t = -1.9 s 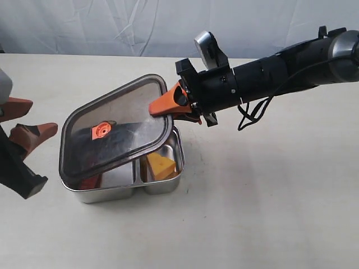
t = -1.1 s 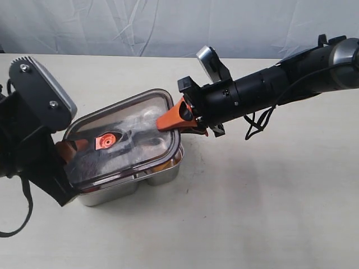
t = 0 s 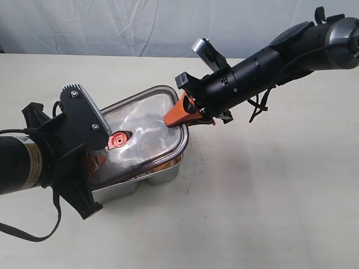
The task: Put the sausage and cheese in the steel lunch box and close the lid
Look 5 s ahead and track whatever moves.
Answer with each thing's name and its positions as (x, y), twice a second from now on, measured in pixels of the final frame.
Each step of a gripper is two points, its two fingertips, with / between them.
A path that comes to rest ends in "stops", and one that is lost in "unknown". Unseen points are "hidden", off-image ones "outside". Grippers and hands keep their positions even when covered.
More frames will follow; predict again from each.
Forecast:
tinted transparent lid with orange valve: (130, 139) (123, 132) (117, 110) (115, 123) (112, 122) (107, 133) (107, 145) (110, 147) (117, 149) (122, 150) (122, 148)
robot's left gripper: (94, 146)/(103, 161) (95, 146)/(104, 161) (92, 146)/(101, 161) (85, 136)/(96, 150) (71, 127)/(82, 140) (65, 123)/(78, 136) (72, 124)/(84, 137) (82, 126)/(93, 140) (86, 127)/(97, 141) stops
robot's right gripper: (168, 124)/(172, 127) (159, 111)/(163, 114) (152, 88)/(155, 94) (149, 107)/(152, 112) (147, 98)/(151, 103) (138, 102)/(142, 107) (145, 121)/(149, 126) (152, 126)/(157, 129) (162, 134)/(168, 138) (168, 134)/(176, 138) (165, 133)/(175, 136)

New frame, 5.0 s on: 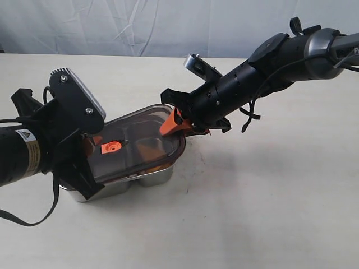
robot's right gripper: (165, 133)/(175, 136) (165, 134)/(175, 138) (165, 137)/(187, 141) (165, 142)/(178, 145) (163, 142)/(180, 146) (175, 155)/(200, 153) (208, 163)/(209, 162) (196, 150)/(197, 150) (196, 160)/(196, 160) (187, 154)/(187, 154) (182, 149)/(182, 149)

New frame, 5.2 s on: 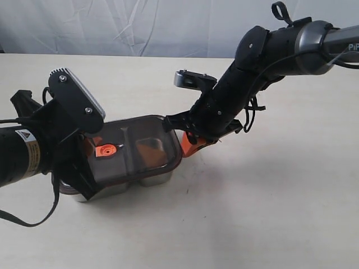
tinted transparent lid with orange valve: (118, 154) (117, 154) (116, 155) (116, 155) (115, 157) (112, 162) (111, 165) stops
robot's left gripper: (89, 129)/(100, 142) (83, 126)/(94, 140) (100, 150)/(106, 159) (106, 163)/(106, 163) (105, 164)/(105, 164) (102, 162)/(103, 163) (97, 163)/(97, 164) (81, 145)/(81, 145) (69, 186)/(69, 186) (50, 169)/(51, 169) outside
robot's right gripper: (183, 152)/(184, 152) (198, 144)/(198, 144) (160, 142)/(160, 142) (163, 157)/(163, 157) (164, 159)/(164, 159) (164, 155)/(164, 155) (168, 149)/(168, 149) (169, 133)/(169, 133) (170, 166)/(170, 166) (111, 216)/(111, 216) (87, 232)/(87, 232)

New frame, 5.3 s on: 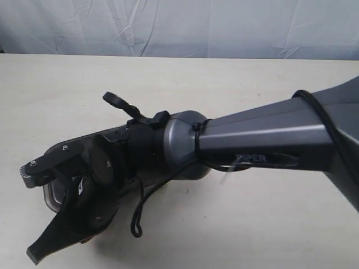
robot's left gripper: outside outside outside (13, 120)/(13, 120) (74, 169)/(74, 170) (76, 182)/(76, 182) (78, 179)/(78, 179) (82, 174)/(82, 174) (83, 167)/(83, 167) (91, 187)/(91, 188) (93, 195)/(94, 195)
robot's right gripper: (76, 233)/(76, 233) (67, 223)/(67, 223) (72, 225)/(72, 225) (94, 174)/(94, 174) (149, 160)/(149, 160) (145, 161)/(145, 161) (146, 161)/(146, 161) (147, 153)/(147, 153) (155, 155)/(155, 155) (156, 162)/(156, 162) (157, 175)/(157, 175)

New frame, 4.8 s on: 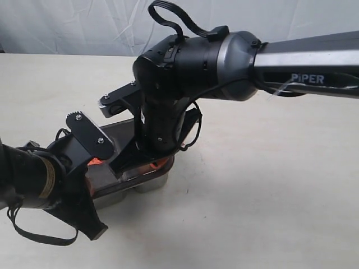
robot's left gripper: (91, 194)/(91, 194) (97, 192)/(98, 192) (91, 149)/(92, 149) outside outside outside outside outside stops
robot's right gripper: (156, 169)/(156, 169) (156, 172)/(156, 172) (164, 129)/(164, 128) (242, 124)/(242, 124) (314, 241)/(314, 241) (285, 236)/(285, 236) (242, 204)/(242, 204) (226, 191)/(226, 191) (228, 182)/(228, 181) outside outside

